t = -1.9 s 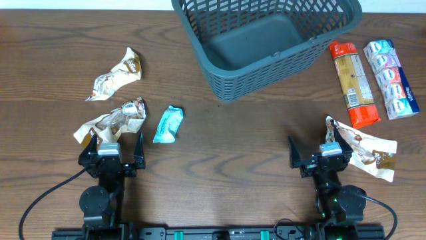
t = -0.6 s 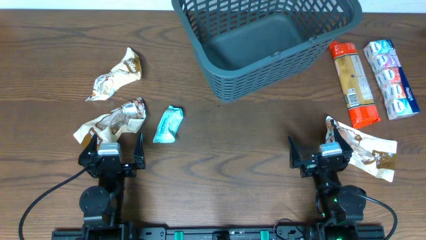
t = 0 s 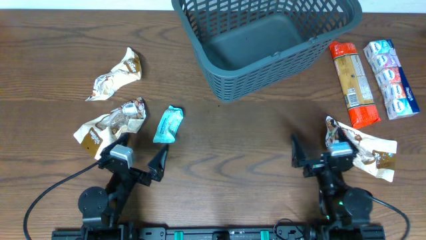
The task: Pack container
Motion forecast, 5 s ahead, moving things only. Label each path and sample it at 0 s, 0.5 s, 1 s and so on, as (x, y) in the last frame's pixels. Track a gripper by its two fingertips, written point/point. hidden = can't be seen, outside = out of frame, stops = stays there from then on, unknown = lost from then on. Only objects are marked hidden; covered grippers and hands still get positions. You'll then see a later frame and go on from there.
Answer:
robot's left gripper: (132, 134)/(164, 145) (145, 138)/(171, 152) (152, 139)/(175, 158) (156, 86)/(189, 104) (230, 98)/(260, 124) (209, 114)/(243, 136) (208, 113)/(242, 135) (216, 122)/(250, 143) (217, 124)/(252, 144) (242, 127)/(242, 127) (254, 119)/(255, 119)
robot's right gripper: (299, 135)/(338, 130) (289, 151)/(326, 131) (285, 155)/(318, 131) (327, 65)/(377, 55) (316, 58)/(361, 51) (330, 9)/(377, 6) outside outside outside outside (306, 6)/(306, 6)

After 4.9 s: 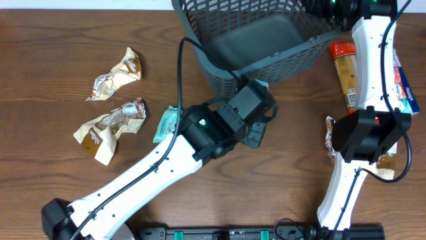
grey plastic basket: (264, 41) (267, 40) (268, 40) (271, 39) (276, 38) stops
robot's left gripper: (253, 121)/(254, 121) (245, 101)/(245, 101) (239, 88)/(240, 88) (233, 83)/(233, 84) (215, 72)/(216, 73) (207, 64)/(208, 64) (200, 59)/(205, 60) (188, 61)/(214, 63) (174, 69)/(211, 72) (132, 76)/(175, 77) (126, 79)/(169, 81)
robot's right gripper: (306, 3)/(306, 3) (311, 23)/(311, 23) (313, 27)/(313, 27) (313, 30)/(313, 30) (310, 35)/(310, 35) (295, 42)/(295, 42) (290, 46)/(290, 46) (276, 33)/(305, 33) (296, 5)/(336, 3) (405, 44)/outside (403, 69)/outside

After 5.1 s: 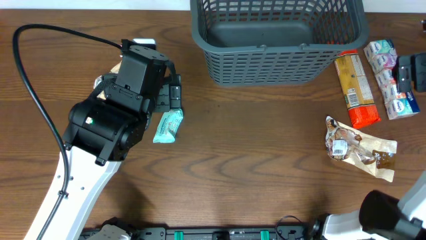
spaghetti pack with orange ends: (354, 85) (354, 85) (354, 85) (354, 85) (354, 85) (354, 85) (355, 81) (372, 63) (409, 25) (360, 9) (310, 7)
robot's left gripper: (126, 80)/(169, 81) (125, 83)/(168, 85) (125, 85)/(168, 87) (123, 88)/(166, 91) (122, 93)/(165, 96) (122, 93)/(165, 96) (121, 95)/(164, 98) (121, 96)/(164, 99) (120, 99)/(162, 102) (120, 99)/(162, 103) (117, 105)/(160, 109)
robot's right gripper: (399, 72)/outside (396, 77)/outside (386, 65)/(420, 81) (358, 80)/(390, 79) (345, 83)/(376, 77) (338, 93)/(367, 89) (354, 88)/(356, 88) (367, 81)/(368, 81) (422, 16)/(424, 16) outside outside

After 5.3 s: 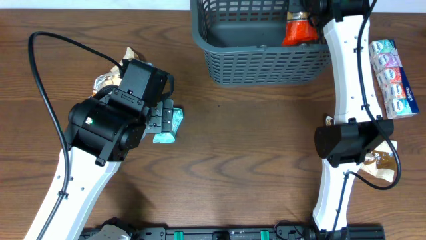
spaghetti pack with orange ends: (300, 12) (324, 23) (326, 27) (317, 33) (309, 39) stops
robot's right gripper: outside (330, 12)/(331, 12) (326, 18)/(328, 18) (315, 14)/(330, 14) outside outside (405, 46)/outside (403, 50)/outside (388, 66)/outside (398, 82)/outside (395, 87)/outside

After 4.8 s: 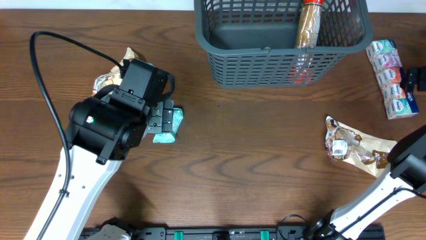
multicolour tissue multipack: (391, 79) (391, 79) (391, 76) (391, 71) (401, 43) (395, 6) (355, 7) (335, 15) (326, 21) (324, 25) (318, 30)
robot's right gripper: (406, 85)/outside (389, 88)/(422, 89) (380, 96)/(410, 98) (395, 96)/(396, 96) (406, 52)/(409, 52) outside (345, 4)/(349, 5) (329, 20)/(332, 21) (323, 22)/(334, 23) (316, 22)/(339, 24) (312, 10)/(342, 12)

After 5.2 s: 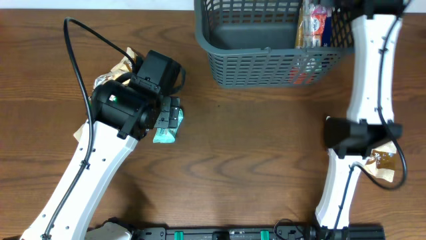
robot's right gripper: outside (392, 14)/outside (419, 42)/outside (373, 99)/(389, 137) (346, 121)/(346, 154) (371, 134)/(373, 170) (365, 140)/(368, 173) (362, 142)/(356, 174) (357, 137)/(350, 166) (351, 135)/(345, 163) (347, 143)/(347, 144)

